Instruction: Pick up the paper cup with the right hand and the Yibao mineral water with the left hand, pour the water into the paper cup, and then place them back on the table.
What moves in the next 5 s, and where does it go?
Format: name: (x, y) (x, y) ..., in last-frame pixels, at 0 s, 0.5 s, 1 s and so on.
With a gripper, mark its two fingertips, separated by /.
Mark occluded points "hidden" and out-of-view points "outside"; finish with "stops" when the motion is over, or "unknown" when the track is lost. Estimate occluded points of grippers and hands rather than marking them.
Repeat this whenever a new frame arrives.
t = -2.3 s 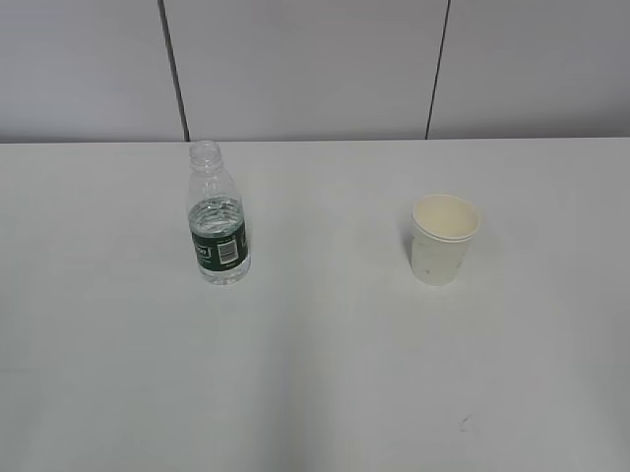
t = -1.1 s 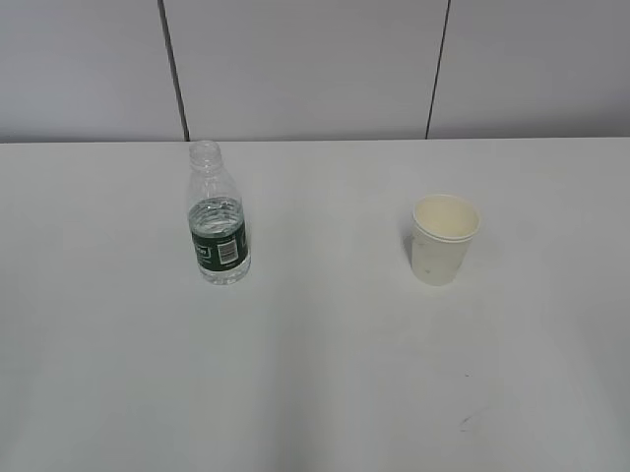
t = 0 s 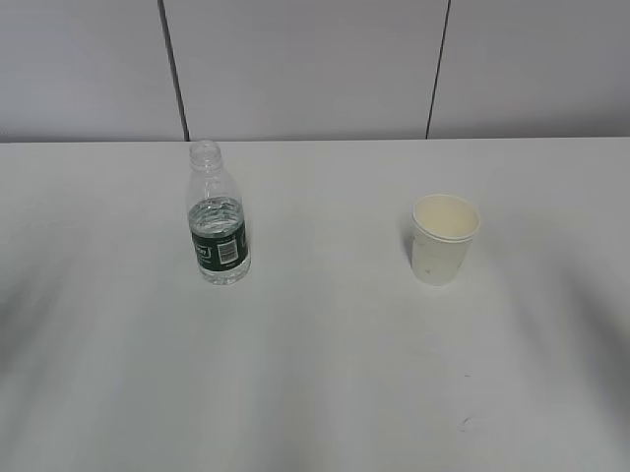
white paper cup: (443, 239) (443, 239) (443, 239) (443, 239) (443, 239) (443, 239) (444, 238) (442, 237) (434, 231) (425, 229) (419, 228)
robot's left gripper: outside outside outside outside outside outside outside outside outside outside/(24, 215) (60, 227)/(81, 235)
robot's right gripper: outside (572, 189)/outside (509, 214)/(562, 204) (478, 267)/(526, 256) (477, 266)/(526, 255) (463, 277)/(512, 266) (437, 263)/(482, 252) (418, 256)/(460, 245) (410, 248)/(450, 238) (405, 249)/(444, 238) (399, 245)/(432, 234)

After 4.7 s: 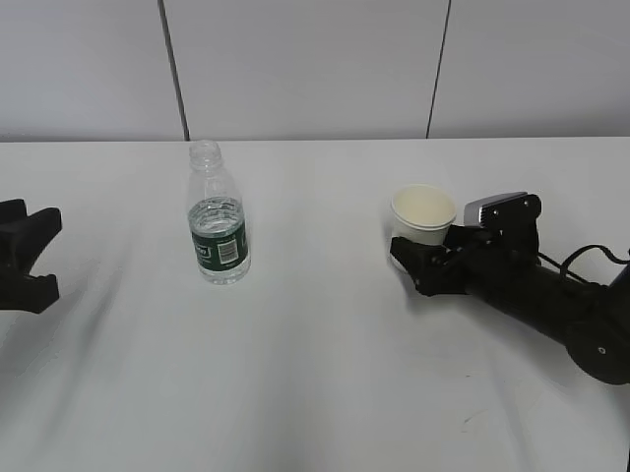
clear water bottle with green label: (218, 217) (218, 217) (218, 217) (218, 217) (217, 217) (217, 217) (217, 217) (206, 206) (188, 204) (177, 204) (171, 202)
white paper cup: (421, 229) (418, 228) (416, 228) (416, 228) (416, 228) (407, 233) (381, 244) (334, 263) (297, 271) (280, 267) (273, 259)
robot's left gripper: (24, 213)/(48, 220) (70, 241)/(91, 249) (86, 252)/(118, 264) (154, 226)/(195, 248) (205, 213)/(243, 233) (216, 211)/(241, 224) (222, 214)/(245, 229) (212, 208)/(234, 229) (188, 201)/(207, 228) (171, 195)/(187, 225) (169, 185)/(180, 218)
robot's right gripper: (399, 247)/(437, 234) (399, 245)/(431, 233) (398, 246)/(430, 234) (398, 245)/(430, 233) (397, 245)/(429, 234) (397, 246)/(429, 234) (370, 264)/(396, 245) (321, 285)/(342, 260) (288, 291)/(305, 264) (273, 284)/(288, 258) (266, 272)/(279, 248)

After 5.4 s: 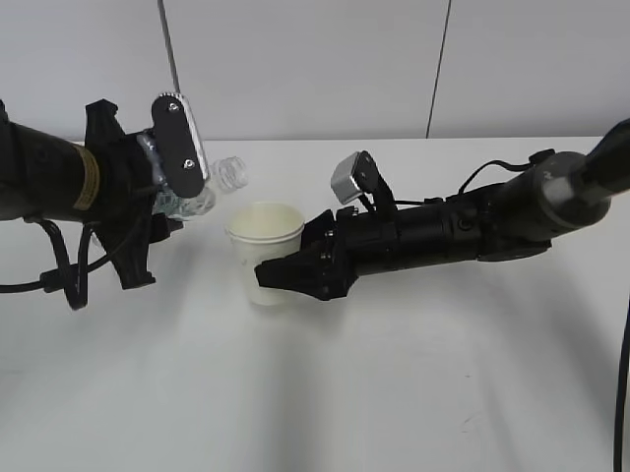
clear water bottle with green label: (165, 201) (161, 198) (156, 193) (152, 189) (150, 187) (149, 185) (149, 184) stops
white paper cup: (267, 253) (264, 260) (253, 268) (247, 272) stops
robot's left gripper: (167, 187)/(174, 219) (161, 190)/(165, 222) (162, 191)/(162, 223) (154, 186)/(153, 219) (151, 179)/(148, 211) (150, 174)/(145, 206) (149, 171)/(144, 202) (147, 167)/(140, 199) (146, 166)/(139, 197) (145, 165)/(138, 196) (143, 162)/(136, 193)
robot's right gripper: (266, 273)/(278, 248) (268, 281)/(279, 255) (256, 294)/(267, 267) stops

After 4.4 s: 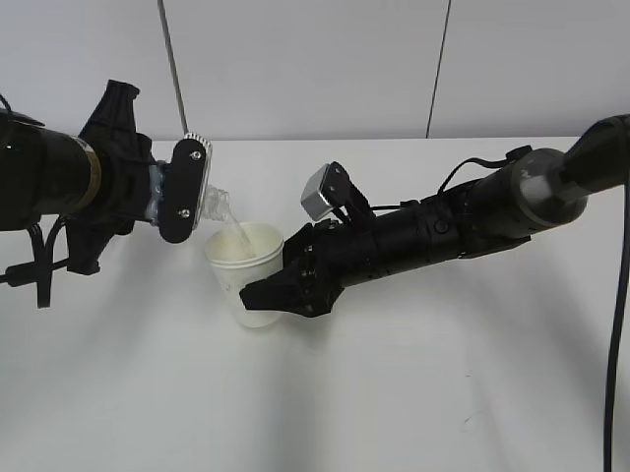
clear water bottle with green label: (147, 182) (146, 181) (145, 180) (145, 180) (147, 180) (151, 185) (154, 195) (156, 203) (137, 165) (129, 140) (153, 157)
white paper cup: (248, 274) (249, 274) (249, 274) (249, 275) (250, 276) (250, 274) (250, 268) (250, 262) (256, 250) (259, 241) (259, 241)
robot's left gripper: (145, 165)/(138, 196) (144, 163)/(137, 194) (143, 161)/(135, 192) (142, 160)/(135, 192) (140, 162)/(136, 194) (144, 183)/(148, 215) (138, 198)/(156, 224) (153, 198)/(175, 219) (139, 166)/(164, 179) (131, 141)/(155, 149) (157, 157)/(177, 164)
robot's right gripper: (251, 296)/(262, 268) (251, 296)/(263, 268) (251, 296)/(263, 268) (251, 296)/(263, 268) (252, 298)/(263, 270) (252, 298)/(264, 270) (250, 288)/(263, 263) (250, 281)/(265, 256) (255, 266)/(272, 245) (255, 257)/(273, 238) (255, 257)/(273, 237)

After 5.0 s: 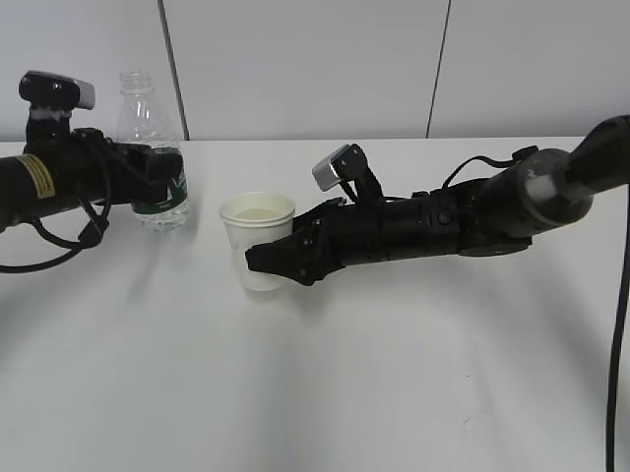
clear water bottle with green label: (153, 157) (156, 171) (159, 181) stops
white paper cup: (259, 241) (259, 240) (262, 218) (300, 199) (353, 190) (392, 190) (416, 197) (423, 201) stops
robot's left gripper: (157, 157)/(177, 164) (160, 169)/(180, 176) (161, 179)/(181, 186) stops
robot's right gripper: (255, 257)/(273, 237) (255, 257)/(273, 237) (256, 235)/(276, 216) (291, 214)/(311, 198) (348, 199)/(368, 185) (386, 208)/(408, 193) (406, 213)/(431, 199) (411, 219)/(437, 206) (410, 219)/(435, 207) (410, 219)/(436, 207) (408, 227)/(438, 213)

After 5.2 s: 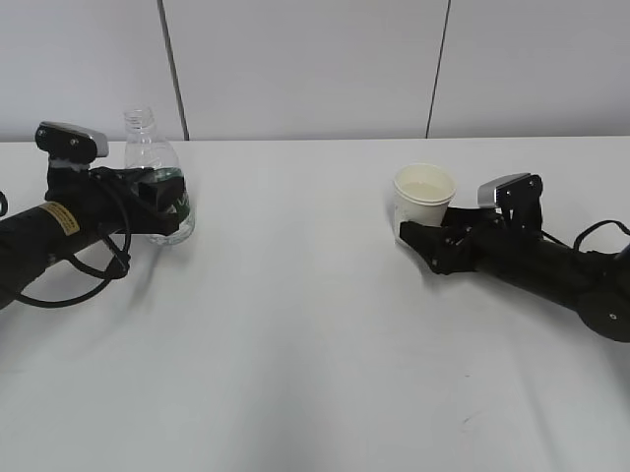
robot's left gripper: (160, 178)/(180, 185) (160, 178)/(180, 185) (160, 178)/(180, 185) (160, 178)/(180, 185) (156, 176)/(182, 184) (144, 169)/(179, 178) (136, 144)/(173, 153) (122, 108)/(162, 119) (84, 65)/(130, 74) (41, 44)/(93, 46) (11, 74)/(68, 75)
robot's right gripper: (408, 230)/(438, 216) (413, 234)/(445, 220) (421, 240)/(454, 227) (445, 240)/(481, 226) (465, 212)/(507, 196) (471, 205)/(513, 190) (475, 200)/(518, 186) (490, 157)/(537, 142) (512, 73)/(562, 65) (545, 32)/(600, 24) (523, 59)/(574, 47)

